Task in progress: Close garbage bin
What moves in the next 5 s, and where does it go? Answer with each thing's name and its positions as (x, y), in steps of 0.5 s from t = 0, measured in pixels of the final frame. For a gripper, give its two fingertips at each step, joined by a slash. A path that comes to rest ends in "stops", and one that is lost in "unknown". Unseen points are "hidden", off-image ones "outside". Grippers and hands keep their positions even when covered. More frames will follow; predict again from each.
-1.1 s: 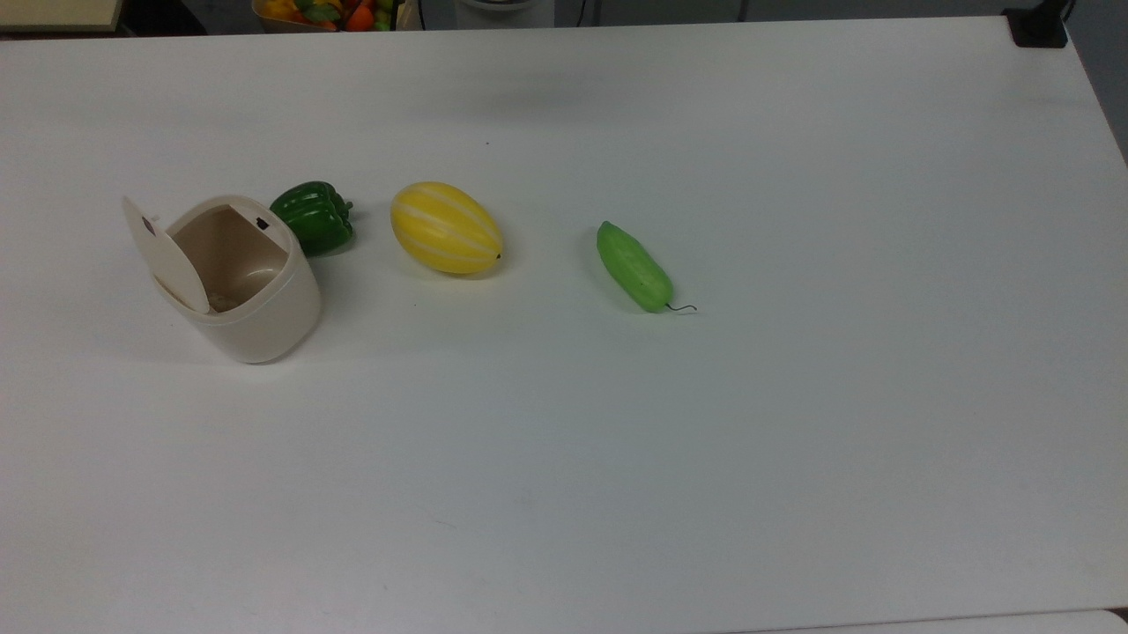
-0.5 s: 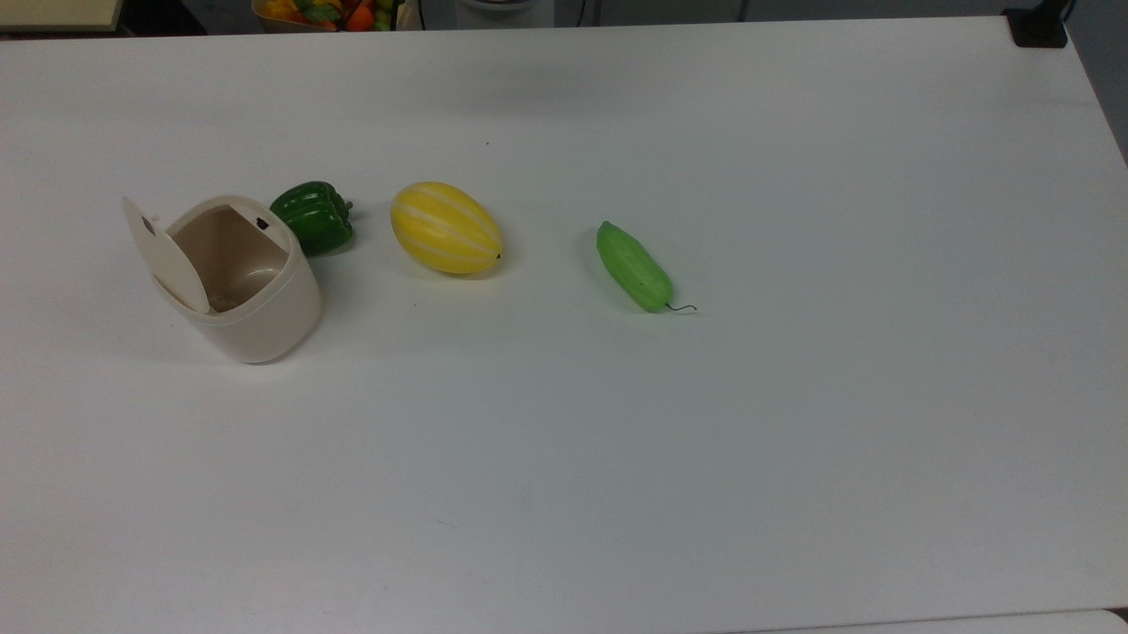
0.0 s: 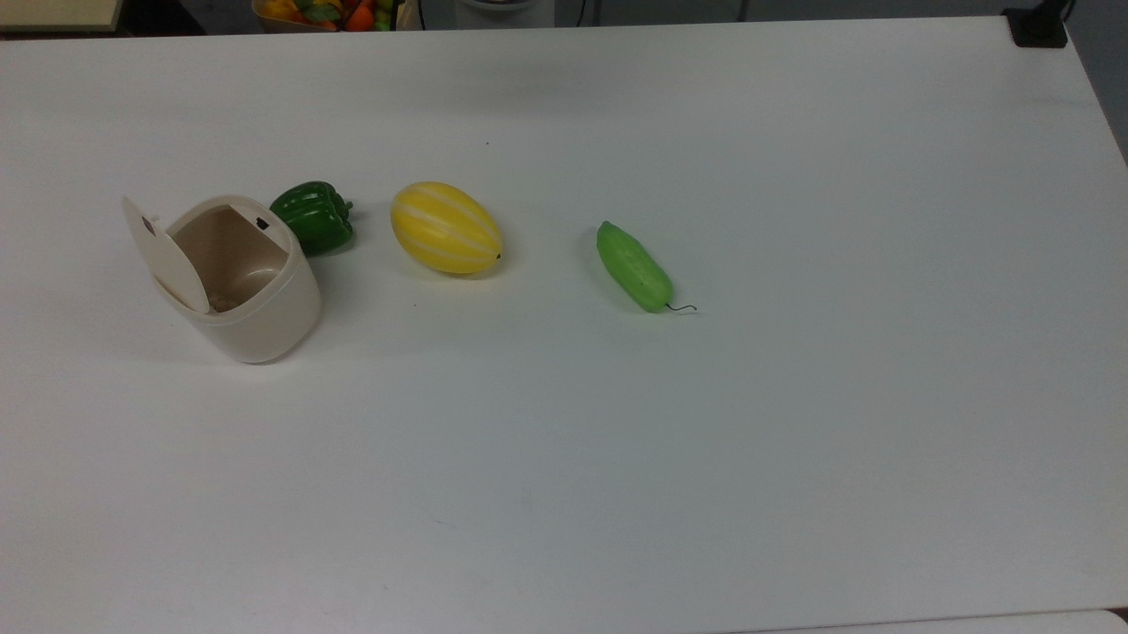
beige garbage bin lid: (167, 257) (167, 257) (167, 257) (167, 257) (167, 257) (167, 257) (167, 257) (168, 257) (176, 256) (200, 253) (220, 255)
gripper: outside outside outside (191, 25)/(194, 26) (118, 68)/(118, 68) (81, 126)/(81, 126) (71, 180)/(71, 181) (94, 225)/(94, 225) (140, 236)/(141, 236) (213, 240)/(214, 240) (259, 258)/(259, 258)

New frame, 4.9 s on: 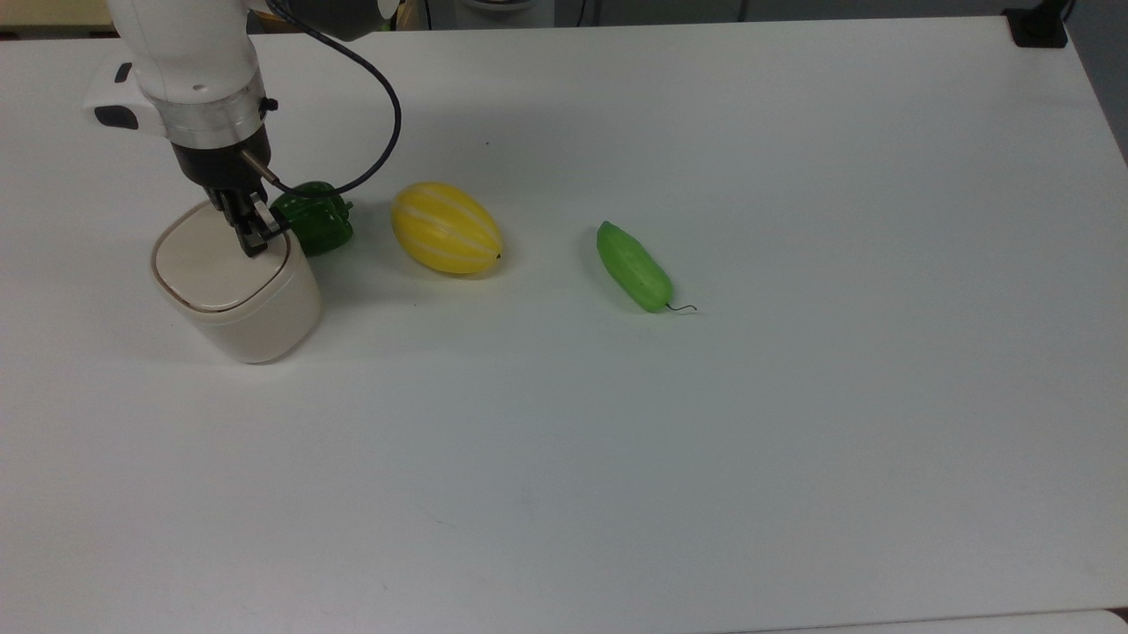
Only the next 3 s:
gripper: (259, 258)/(259, 258) (261, 259)/(261, 260) (254, 256)/(254, 257) (253, 172)/(260, 177) (303, 54)/(368, 73) outside outside

